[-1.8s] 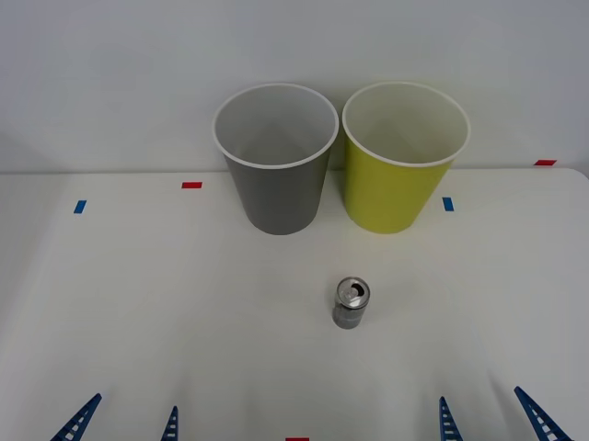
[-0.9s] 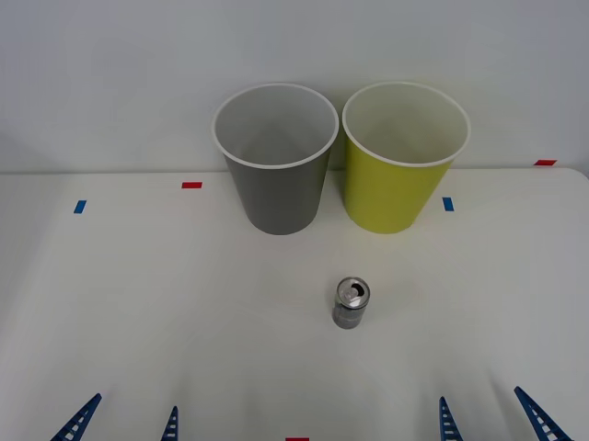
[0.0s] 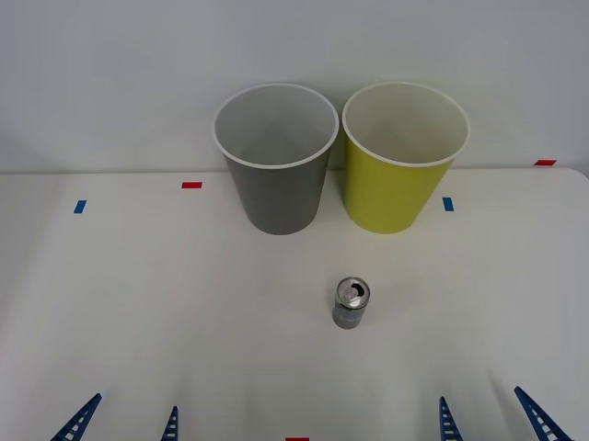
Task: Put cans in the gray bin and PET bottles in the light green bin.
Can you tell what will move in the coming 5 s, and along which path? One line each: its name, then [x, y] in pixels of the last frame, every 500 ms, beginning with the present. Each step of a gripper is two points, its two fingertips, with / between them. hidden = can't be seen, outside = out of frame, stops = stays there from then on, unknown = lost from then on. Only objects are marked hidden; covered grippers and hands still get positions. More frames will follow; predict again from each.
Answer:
silver and black soda can: [351, 302] [351, 302] [351, 302] [351, 302] [351, 302] [351, 302] [351, 302] [351, 302] [352, 300] [356, 294] [360, 287]
robot's right gripper: [446, 400]/[515, 390] [446, 400]/[515, 390] [440, 407]/[509, 393] [401, 401]/[465, 375] [362, 369]/[422, 342] [353, 338]/[411, 316] [336, 320]/[392, 300] [322, 306]/[377, 284] [327, 298]/[369, 281] [346, 287]/[349, 286] [350, 274]/[353, 273]

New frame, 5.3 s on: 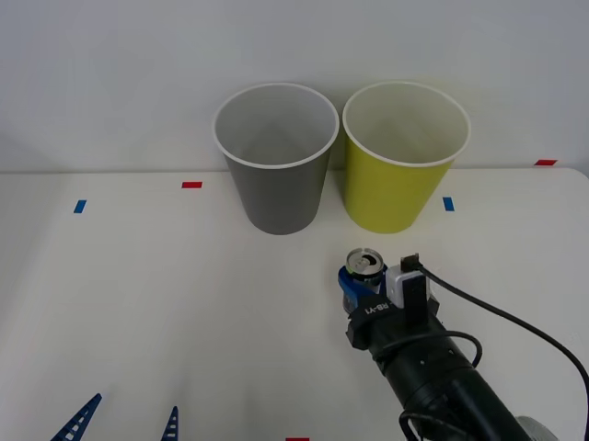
silver and black soda can: [363, 282] [358, 249] [335, 192] [307, 133] [292, 103] [277, 73] hidden hidden hidden hidden hidden
robot's right gripper: [354, 263]/[356, 263] [348, 231]/[350, 231] [322, 173]/[324, 172] [289, 109]/[291, 109] [264, 59]/[266, 59] [258, 40]/[259, 40] [254, 39]/[256, 39] [227, 46]/[280, 29] [232, 43]/[301, 18] [280, 93]/[350, 67] [334, 162]/[404, 138]

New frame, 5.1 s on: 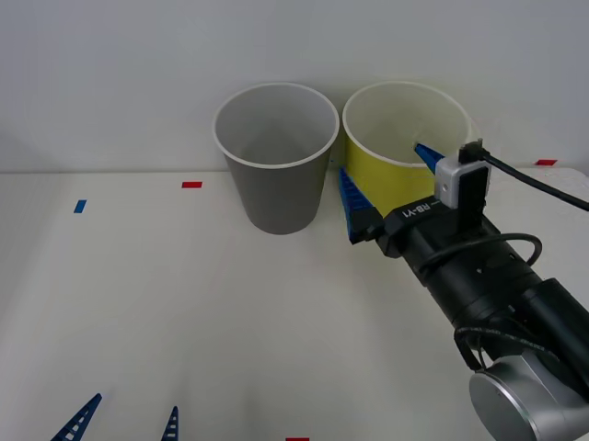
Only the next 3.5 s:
robot's right gripper: [343, 170]/[413, 147] [391, 194]/[462, 175] [416, 206]/[490, 190] [442, 262]/[517, 247] [463, 323]/[538, 310] [474, 365]/[550, 357] [480, 398]/[557, 392] [482, 406]/[560, 401]

